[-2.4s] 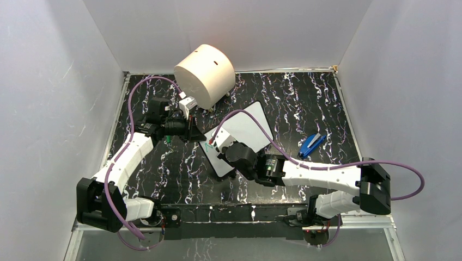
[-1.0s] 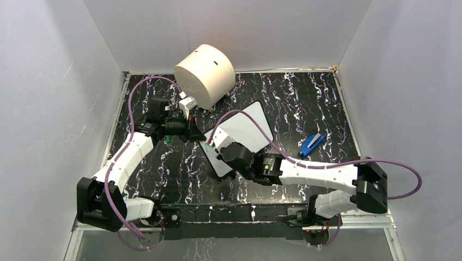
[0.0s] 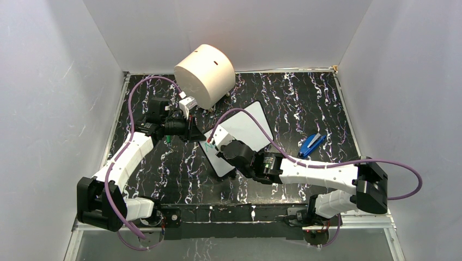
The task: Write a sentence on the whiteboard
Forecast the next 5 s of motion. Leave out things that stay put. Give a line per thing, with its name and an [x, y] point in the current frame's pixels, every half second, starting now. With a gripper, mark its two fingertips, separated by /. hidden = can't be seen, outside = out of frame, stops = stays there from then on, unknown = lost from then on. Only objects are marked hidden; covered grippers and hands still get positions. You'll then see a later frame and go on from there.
green marker pen: [218, 149] [219, 148] [219, 147] [220, 148] [221, 149] [221, 149] [221, 146] [223, 143] [231, 139] [234, 140] [226, 153]
robot's right gripper: [225, 146]/[227, 144] [225, 143]/[227, 141] [225, 143]/[227, 141] [228, 147]/[230, 145] [229, 148]/[231, 146] [230, 148]/[232, 146] [231, 143]/[232, 141] [229, 140]/[231, 138] [238, 136]/[241, 134] [239, 140]/[241, 138] [232, 154]/[234, 152]

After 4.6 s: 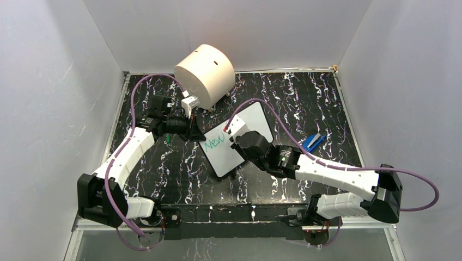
green marker pen: [234, 141] [224, 157] [219, 159] [217, 159] [215, 159] [214, 159] hidden hidden hidden hidden hidden
robot's right gripper: [237, 142]/[240, 140] [229, 158]/[231, 156] [226, 161]/[228, 159] [223, 159]/[225, 157] [222, 158]/[224, 156] [220, 160]/[222, 158] [223, 163]/[225, 161] [224, 161]/[226, 158] [222, 158]/[224, 156] stops

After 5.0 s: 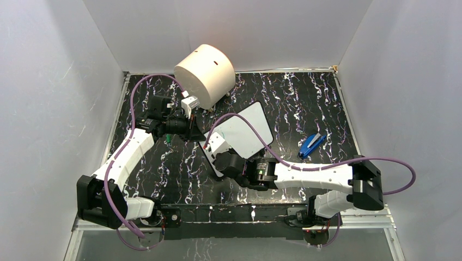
robot's right gripper: [222, 157]/[224, 155] [223, 157]/[225, 155] [225, 160]/[227, 157] [229, 165]/[231, 163] [225, 159]/[227, 157] [223, 157]/[225, 155] [224, 156]/[226, 154] [227, 155]/[229, 153] [227, 159]/[229, 157] [226, 159]/[229, 157] [230, 155]/[232, 153]

